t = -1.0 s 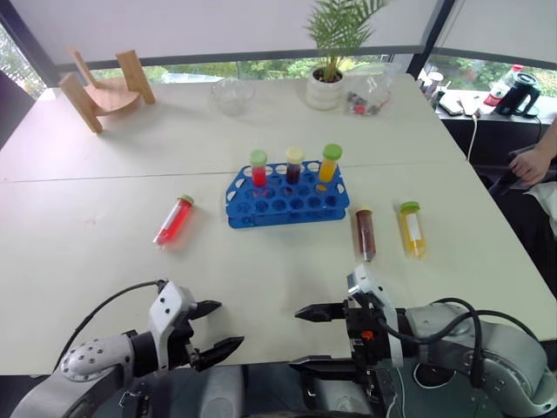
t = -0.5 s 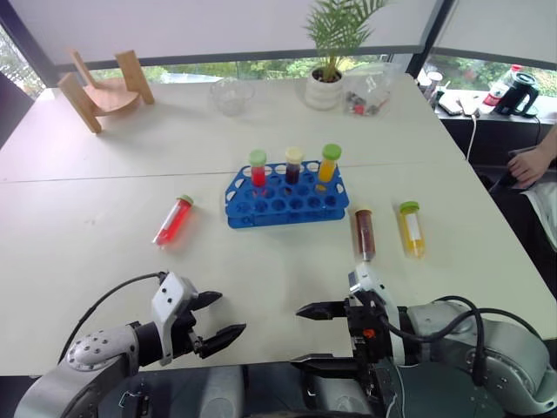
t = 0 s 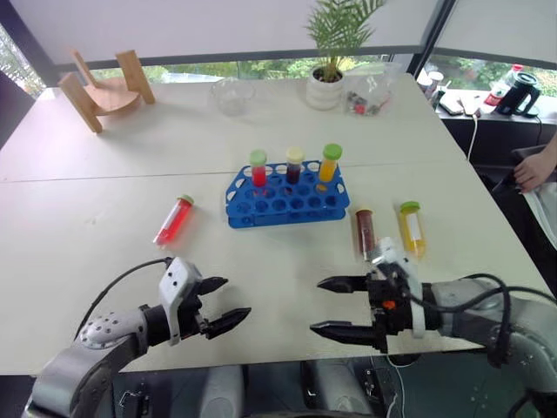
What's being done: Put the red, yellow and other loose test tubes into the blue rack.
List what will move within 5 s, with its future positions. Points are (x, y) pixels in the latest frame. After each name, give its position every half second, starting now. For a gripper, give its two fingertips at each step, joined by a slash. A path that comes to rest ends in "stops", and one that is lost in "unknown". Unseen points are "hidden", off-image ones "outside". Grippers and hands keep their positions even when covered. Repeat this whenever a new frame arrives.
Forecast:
yellow test tube with green cap: (413, 230) (409, 227) (409, 218) (409, 208) (370, 190) (332, 172) (330, 185) (327, 185) (329, 185) (337, 188) hidden
brown test tube with cream cap: (366, 234) (360, 233) (358, 230) (357, 229) (358, 229) (359, 229) (359, 229) (357, 229) (359, 229) (369, 236) (285, 176)
red test tube with green cap: (173, 221) hidden hidden (161, 224) hidden hidden hidden (164, 226) hidden hidden (173, 221)
left gripper: (229, 280)/(252, 308) (244, 219)/(258, 260) (249, 222)/(265, 264) (254, 232)/(272, 273) (240, 226)/(255, 263) (225, 221)/(239, 253) (225, 224)/(240, 254) (234, 191)/(247, 235) (259, 205)/(270, 254) (243, 217)/(253, 261) (210, 196)/(230, 226)
right gripper: (316, 285)/(309, 327) (446, 190)/(419, 209) (414, 198)/(407, 205) (399, 201)/(394, 207) (371, 182)/(358, 187) (343, 163)/(322, 167) (342, 170)/(310, 180) (379, 193)/(356, 211) (358, 219)/(354, 229) (362, 229)/(356, 237) (293, 161)/(275, 172)

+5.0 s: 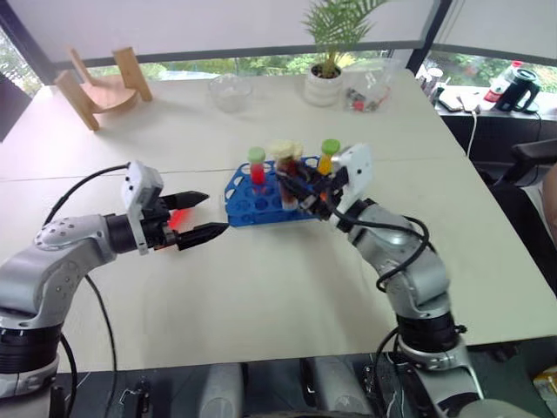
brown test tube with cream cap: (285, 176) (296, 176) (295, 185) (295, 192) (294, 192) (297, 192) stops
red test tube with green cap: (173, 221) (171, 223) (171, 222) (172, 221) (168, 221) (169, 219) (179, 147) (237, 164) (255, 183) (258, 190) (261, 193)
left gripper: (210, 196)/(230, 226) (211, 197)/(231, 227) (208, 198)/(228, 227) (197, 196)/(216, 221) (175, 206)/(182, 215) (176, 211)/(182, 218) (185, 141)/(192, 144) (236, 153)/(249, 160) (251, 166)/(270, 179) (255, 166)/(279, 189) (257, 165)/(282, 190)
right gripper: (293, 161)/(275, 172) (302, 162)/(284, 168) (304, 169)/(276, 187) (305, 183)/(276, 214) (299, 240)/(295, 290) (294, 240)/(288, 289) (327, 211)/(312, 255) (333, 203)/(318, 242) stops

